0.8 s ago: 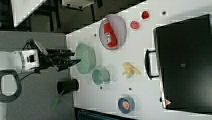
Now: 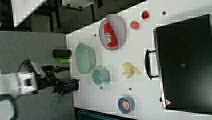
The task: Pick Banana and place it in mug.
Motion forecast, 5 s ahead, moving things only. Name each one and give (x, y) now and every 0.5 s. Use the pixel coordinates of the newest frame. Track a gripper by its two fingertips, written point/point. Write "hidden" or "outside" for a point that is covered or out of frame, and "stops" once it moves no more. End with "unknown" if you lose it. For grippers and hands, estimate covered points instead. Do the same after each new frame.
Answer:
peeled yellow toy banana: (130, 70) (130, 70) (130, 70) (130, 70) (129, 68) (125, 67) (113, 69) (95, 70) (77, 71) (81, 72) (86, 74)
black robot gripper: (77, 83)/(70, 69) (95, 78)/(89, 68) (113, 72)/(107, 67) (130, 67)/(126, 66) (132, 67)/(128, 66) (130, 68)/(127, 67) (118, 70)/(114, 69) (100, 72)/(97, 70) (82, 73)/(79, 72) (86, 74)/(83, 73) (90, 76)/(87, 75)

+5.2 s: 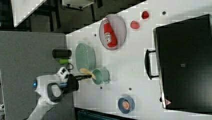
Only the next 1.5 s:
peeled yellow toy banana: (87, 74) (92, 75) (96, 76) (100, 77)
black robot gripper: (92, 76)/(89, 75) (88, 75)/(82, 73) (84, 73)/(76, 70) (80, 72)/(69, 67)

